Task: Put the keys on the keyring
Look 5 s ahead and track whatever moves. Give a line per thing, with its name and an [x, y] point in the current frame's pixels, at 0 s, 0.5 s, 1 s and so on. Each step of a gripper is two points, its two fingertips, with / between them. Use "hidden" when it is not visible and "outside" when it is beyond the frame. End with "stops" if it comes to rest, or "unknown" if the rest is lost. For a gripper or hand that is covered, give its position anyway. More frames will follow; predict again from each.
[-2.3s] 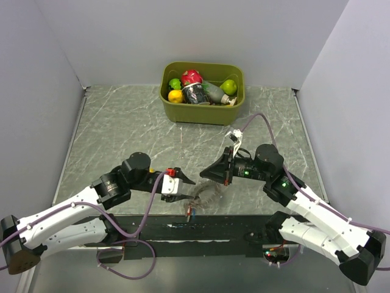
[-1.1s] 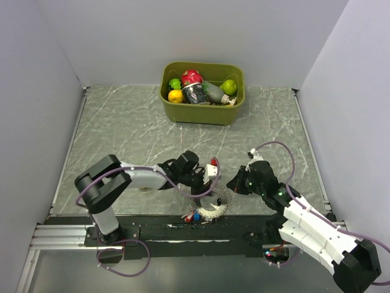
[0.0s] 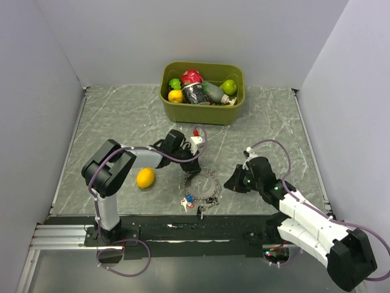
large metal keyring disc with keys: [200, 186] [193, 179] [193, 179] [193, 179] [193, 179] [193, 179] [193, 179] [192, 179] [193, 177] [195, 175] [200, 177]
robot's left gripper: [200, 169]/[200, 169] [190, 164]/[190, 164] [187, 157]/[189, 161] [181, 154]/[188, 168] [175, 139]/[187, 150] [166, 139]/[182, 141] [176, 153]/[190, 156] [176, 153]/[190, 156] [175, 150]/[189, 153] [177, 145]/[190, 151] [187, 152]/[193, 158]
robot's right gripper: [225, 185]/[225, 185] [218, 186]/[225, 186] [212, 185]/[222, 185] [210, 187]/[220, 186] [207, 187]/[218, 184] [209, 185]/[221, 182] [208, 186]/[213, 185] [206, 184]/[206, 184] [208, 179]/[208, 179] [207, 172]/[207, 172] [206, 169]/[206, 169]

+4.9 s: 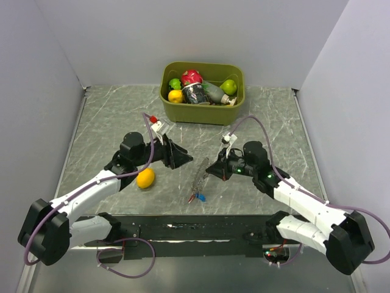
robot's left gripper: [187, 152]/[192, 158] [195, 159]/[197, 166] [198, 162]/[200, 169] [204, 159]/[207, 165] [206, 163]/[207, 164] [205, 162]/[205, 162] [199, 162]/[199, 162] [200, 162]/[200, 162] [201, 165]/[201, 165] stops
robot's right gripper: [206, 169]/[206, 169] [207, 168]/[207, 168] [206, 172]/[206, 172] [206, 172]/[206, 172] [207, 171]/[207, 171] [206, 171]/[206, 171] [205, 171]/[206, 167] [204, 174]/[208, 161] [206, 172]/[212, 157] [203, 169]/[208, 157] [203, 165]/[203, 165]

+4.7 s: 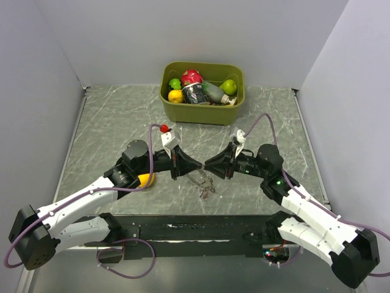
robot's left gripper: [201, 166]/[201, 166] [201, 164]/[201, 164] [201, 162]/[201, 162] [202, 165]/[202, 165] [203, 170]/[203, 170] [203, 169]/[203, 169] [203, 169]/[203, 169] [203, 168]/[203, 168] [199, 156]/[204, 168] [200, 155]/[203, 168] [205, 164]/[206, 174]
robot's right gripper: [203, 165]/[205, 162] [203, 164]/[203, 164] [208, 162]/[208, 162] [207, 172]/[212, 158] [210, 176]/[210, 164] [209, 177]/[207, 168] [205, 176]/[205, 173] [206, 173]/[206, 173] [208, 169]/[208, 169] stops

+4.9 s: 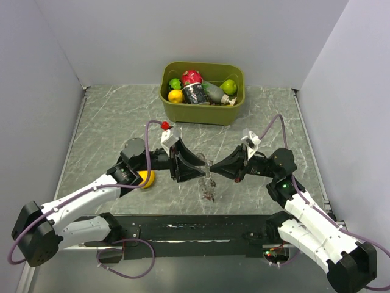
large metal keyring disc with keys: [206, 176] [206, 176] [206, 176] [206, 176] [206, 176] [204, 176] [200, 177] stops
robot's left gripper: [205, 164]/[205, 173] [205, 165]/[206, 172] [207, 166]/[207, 168] [208, 165]/[208, 165] [207, 165]/[207, 165] [204, 165]/[204, 165] [197, 164]/[197, 164] [196, 166]/[196, 166] stops
robot's right gripper: [210, 168]/[210, 168] [210, 168]/[210, 168] [210, 167]/[210, 167] [210, 167]/[210, 167] [209, 167]/[209, 166] [212, 169]/[216, 155] [235, 148]/[253, 150] [258, 156]/[272, 164] [256, 159]/[266, 164] [258, 159]/[259, 159] [248, 159]/[248, 159]

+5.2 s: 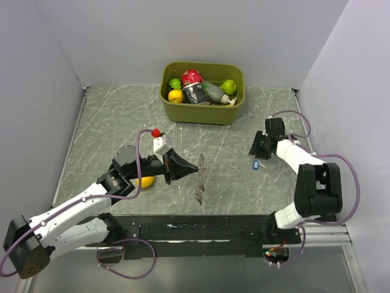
key with blue tag: [257, 164] [257, 166] [258, 169] [259, 171] [259, 171] [259, 171] [259, 171] [258, 170] [258, 168] [250, 164] [235, 153]
robot's right gripper: [250, 154]/[256, 156] [251, 156]/[258, 158] [250, 163]/[255, 164] [251, 164]/[258, 165] [254, 168]/[260, 169] [255, 167]/[257, 168] [253, 166]/[260, 167] [253, 167]/[259, 168] [255, 167]/[255, 167] [250, 162]/[250, 162] [237, 145]/[237, 145]

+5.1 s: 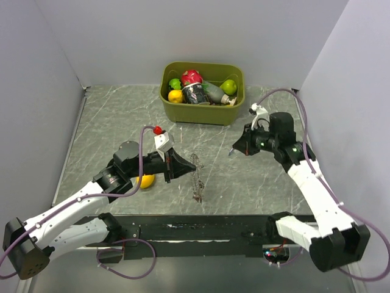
large metal keyring disc with keys: [196, 177] [196, 178] [200, 178] [201, 178] [200, 179] [201, 179] [202, 179] [200, 181] [199, 181] [196, 178] [187, 178]
key with blue tag: [232, 151] [222, 158] [213, 168] [207, 173] [206, 173] [205, 173] [207, 174] [206, 178] [209, 182] [222, 200] [230, 211]
robot's left gripper: [196, 167]/[196, 167] [195, 168]/[195, 168] [198, 169]/[198, 169] [199, 170]/[199, 170] [199, 170]/[199, 170] [199, 170]/[199, 170] [200, 170]/[200, 170] [200, 172]/[200, 172] [200, 172]/[200, 172] [199, 169]/[199, 169] [186, 168]/[186, 168]
robot's right gripper: [233, 146]/[233, 146] [223, 153]/[223, 153] [211, 164]/[211, 164] [202, 169]/[202, 169] [202, 168]/[202, 168] [202, 169]/[202, 169] [202, 168]/[202, 168] [203, 166]/[203, 166] [204, 165]/[204, 165] [206, 165]/[206, 165] [220, 182]/[230, 177]

